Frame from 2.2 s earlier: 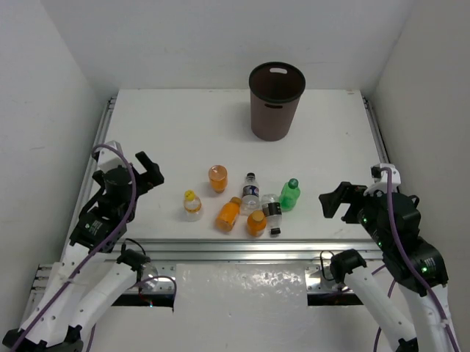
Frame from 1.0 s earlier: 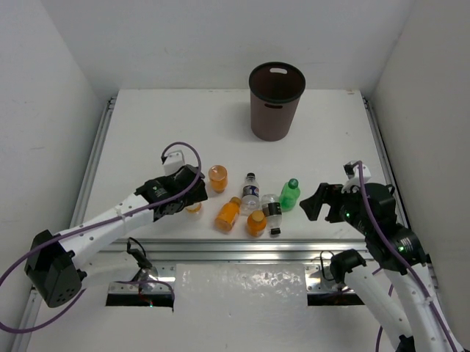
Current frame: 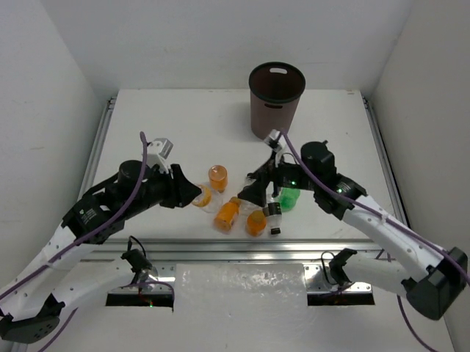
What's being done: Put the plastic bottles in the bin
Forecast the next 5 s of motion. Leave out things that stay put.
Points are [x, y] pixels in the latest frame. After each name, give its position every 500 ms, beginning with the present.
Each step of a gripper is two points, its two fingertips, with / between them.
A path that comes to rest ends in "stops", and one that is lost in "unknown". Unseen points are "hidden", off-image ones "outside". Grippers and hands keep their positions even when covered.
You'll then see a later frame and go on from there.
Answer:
clear bottle with yellow cap: [206, 198] [222, 208] [222, 200] [250, 125] hidden hidden hidden hidden hidden hidden hidden
green bottle: [289, 195] [289, 195] [289, 195] [289, 195] [289, 195] [289, 195] [289, 195] [292, 192] [286, 146] [278, 95] hidden
robot's left gripper: [193, 189]/[201, 190] [211, 197]/[217, 201] [215, 188]/[221, 191] [126, 160]/[151, 146] [136, 172]/[165, 162] [140, 170]/[169, 161] [150, 170]/[179, 164] [151, 170]/[180, 165] [151, 170]/[180, 165] [152, 170]/[181, 165] [187, 171]/[214, 167]
robot's right gripper: [239, 195]/[250, 177] [223, 220]/[220, 194] [218, 214]/[218, 204] [242, 111]/[253, 107] [268, 73]/[293, 75] [282, 123]/[310, 121] [277, 189]/[300, 185] [287, 186]/[297, 185] [284, 109]/[295, 107] [277, 74]/[291, 73] [275, 85]/[303, 81]

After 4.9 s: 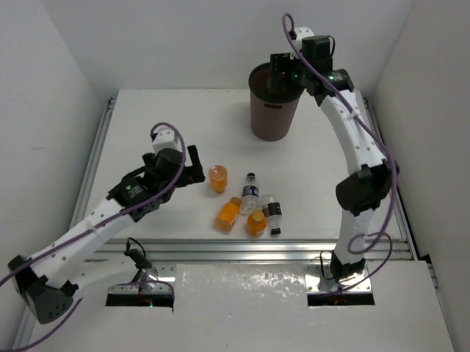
orange bottle: [218, 179] [218, 179] [220, 179] [223, 171] [236, 164] [245, 138] [261, 69] [268, 93] [269, 101] stops
orange bottle: [228, 214] [228, 214] [228, 214] [228, 214] [228, 214] [228, 214] [228, 214] [228, 214] [228, 214] [224, 206] [222, 187]
robot's left gripper: [173, 171]/[201, 167] [206, 174]/[231, 171] [214, 176]/[228, 175] [212, 163]/[227, 162] [230, 164]/[243, 164] [169, 148]/[196, 138] [162, 179]/[191, 175] [192, 188]/[216, 192] [213, 203]/[236, 208] [216, 212]/[229, 214] [216, 190]/[228, 192]
robot's right gripper: [269, 82]/[295, 79] [274, 148]/[299, 142] [266, 163]/[289, 156] [244, 184]/[258, 168] [228, 179]/[233, 165] [226, 148]/[236, 134] [248, 71]/[265, 65] [256, 72]/[282, 65] [262, 152]/[284, 143] [265, 181]/[285, 171] [241, 181]/[254, 173]

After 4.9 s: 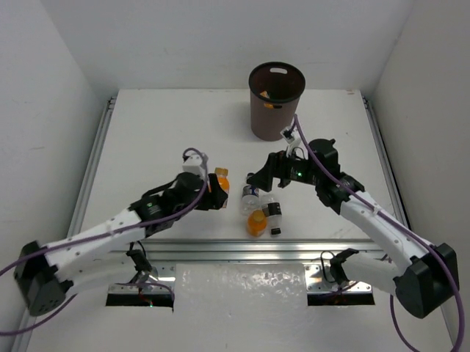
orange bottle: [220, 188] [230, 183] [250, 122] [278, 70] [280, 94] stops
orange bottle: [256, 223] [256, 223] [256, 223] [256, 223] [256, 223] [256, 223] [254, 224] [234, 222] [246, 161] [262, 93] [263, 84]
robot's left gripper: [212, 194]/[225, 195] [228, 187]/[238, 192] [197, 176]/[221, 177] [188, 189]/[214, 188] [168, 184]/[196, 181] stops
robot's right gripper: [247, 180]/[262, 173] [226, 180]/[231, 176] [235, 127]/[243, 125] [272, 52]/[293, 53] [252, 111]/[279, 104] [247, 210]/[267, 198] [251, 225]/[262, 218] [240, 227]/[246, 221] [270, 90]/[280, 88] [274, 78]/[298, 77] [265, 159]/[290, 154]

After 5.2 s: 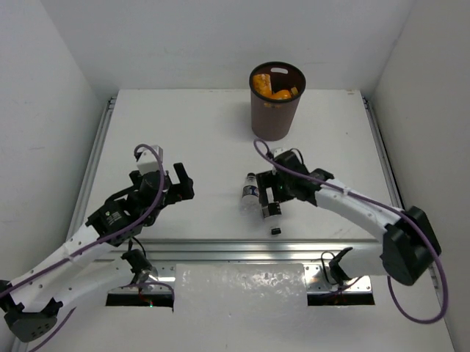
clear bottle with black label: [272, 213] [271, 213] [285, 162] [291, 88] [286, 69] [280, 83] stops
clear bottle with blue label: [250, 194] [250, 195] [250, 195] [250, 195] [250, 195] [250, 195] hidden hidden [264, 188] [276, 156] [293, 78]
robot's left gripper: [164, 185]/[191, 181] [163, 186]/[191, 181] [163, 186]/[190, 181] [164, 186]/[191, 181] [168, 186]/[194, 183] [208, 189]/[233, 190] [242, 196]/[261, 199] [243, 202]/[254, 205] [265, 202]/[270, 208] [234, 179]/[257, 183] [167, 189]/[195, 187]
robot's right gripper: [261, 199]/[283, 193] [263, 209]/[276, 206] [271, 177]/[284, 173] [294, 61]/[310, 62] [275, 61]/[300, 60] [294, 125]/[320, 125] [292, 179]/[316, 178] [275, 186]/[291, 186] [257, 193]/[263, 191] [266, 159]/[275, 158] [284, 57]/[297, 58]

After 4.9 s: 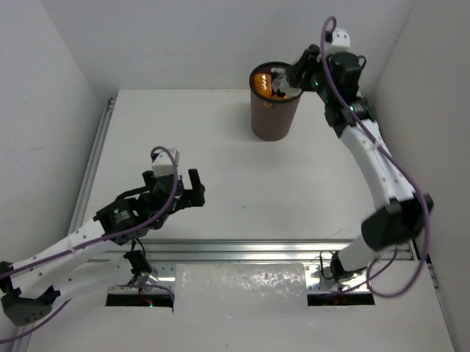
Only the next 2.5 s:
clear bottle with black label: [280, 83] [278, 77] [279, 74] [281, 72] stops
clear bottle with blue label: [295, 78] [286, 77] [282, 79] [284, 83] stops
robot's left gripper: [174, 187]/[203, 187] [165, 188]/[193, 187] [165, 189]/[193, 188] [165, 189]/[193, 188] [139, 184]/[166, 173] [133, 180]/[161, 170]
robot's right gripper: [289, 69]/[302, 70] [276, 61]/[287, 61] [268, 78]/[286, 79] [270, 71]/[294, 72] [306, 102]/[334, 104] [312, 178]/[340, 177]

